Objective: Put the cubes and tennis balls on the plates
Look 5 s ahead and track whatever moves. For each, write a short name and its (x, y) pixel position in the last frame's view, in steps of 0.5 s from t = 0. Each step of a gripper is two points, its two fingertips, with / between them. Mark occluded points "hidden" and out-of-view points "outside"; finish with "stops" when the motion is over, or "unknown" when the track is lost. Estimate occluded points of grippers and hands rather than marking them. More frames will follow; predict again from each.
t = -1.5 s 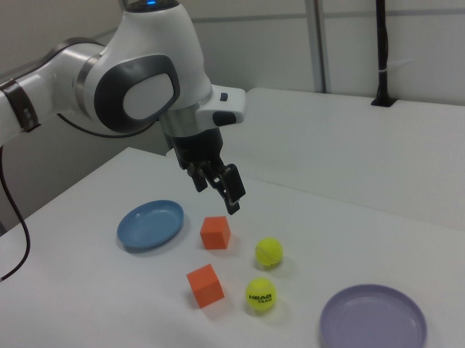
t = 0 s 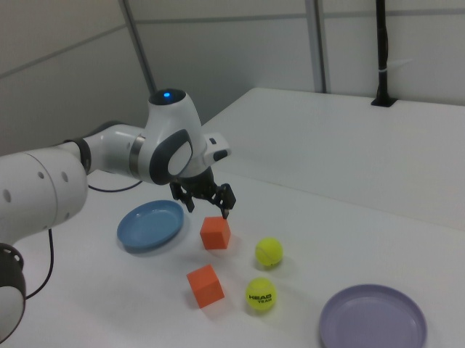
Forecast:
orange cube: (216, 233) (216, 233) (216, 233) (216, 232) (217, 231) (173, 216) (140, 206) (144, 212) (147, 219) stops
gripper: (225, 216)/(194, 211) (225, 224)/(194, 220) (225, 236)/(194, 234) (229, 235)/(199, 233) (226, 229)/(206, 228) (175, 194)/(156, 193) (149, 206)/(131, 207) (151, 210)/(130, 208) (158, 194)/(134, 187) (181, 240)/(165, 220) (201, 271)/(188, 247)

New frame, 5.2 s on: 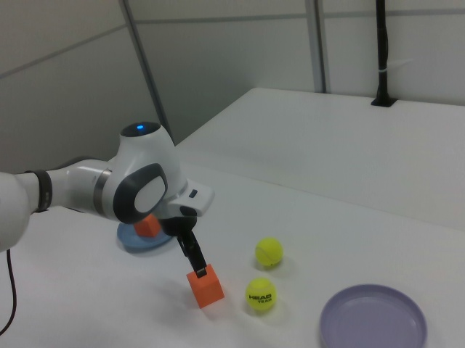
orange cube: (206, 286) (206, 286) (206, 286) (203, 267) (199, 243) (177, 228) (154, 214) (142, 206) stops
gripper: (202, 274)/(190, 250) (208, 289)/(196, 264) (212, 296)/(199, 271) (212, 297)/(201, 276) (206, 250)/(197, 235) (157, 197)/(144, 186) (147, 206)/(135, 195) (150, 209)/(138, 198) (147, 211)/(132, 197) (149, 178)/(132, 159) (185, 201)/(168, 184)

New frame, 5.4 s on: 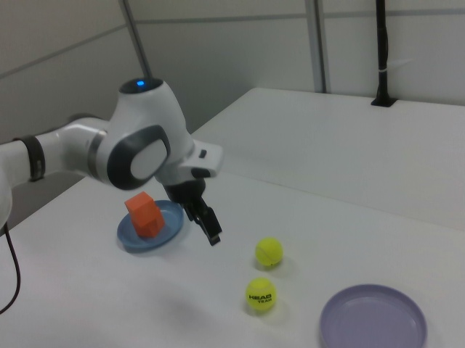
yellow tennis ball with HEAD logo: (261, 294) (261, 294) (261, 294) (270, 297) (311, 308) (352, 320) (369, 325) (372, 326) (375, 327) stops
yellow tennis ball: (269, 252) (269, 252) (269, 252) (269, 252) hidden hidden hidden hidden (269, 252) (278, 249) (292, 245)
gripper: (214, 240)/(195, 218) (241, 276)/(221, 251) (263, 295)/(243, 269) (269, 306)/(252, 284) (293, 301)/(278, 282) (371, 322)/(354, 295) (381, 338)/(361, 306) (336, 259)/(312, 227) (282, 243)/(260, 218) (281, 262)/(261, 238) (275, 261)/(260, 243)

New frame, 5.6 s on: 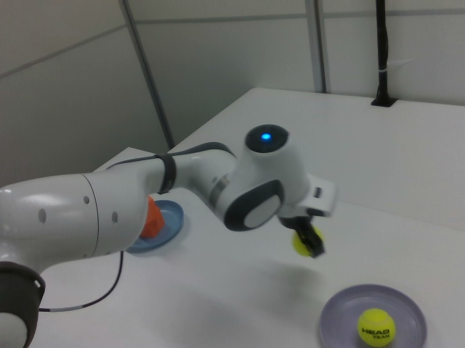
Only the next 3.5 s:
yellow tennis ball with HEAD logo: (376, 328) (376, 328) (382, 336) (389, 347) stops
yellow tennis ball: (308, 241) (345, 284) (353, 299) (352, 307) stops
gripper: (313, 253)/(298, 232) (359, 300)/(343, 275) (365, 318)/(345, 286) (318, 256)/(294, 224) (245, 208)/(221, 185) (242, 210)/(218, 187) stops

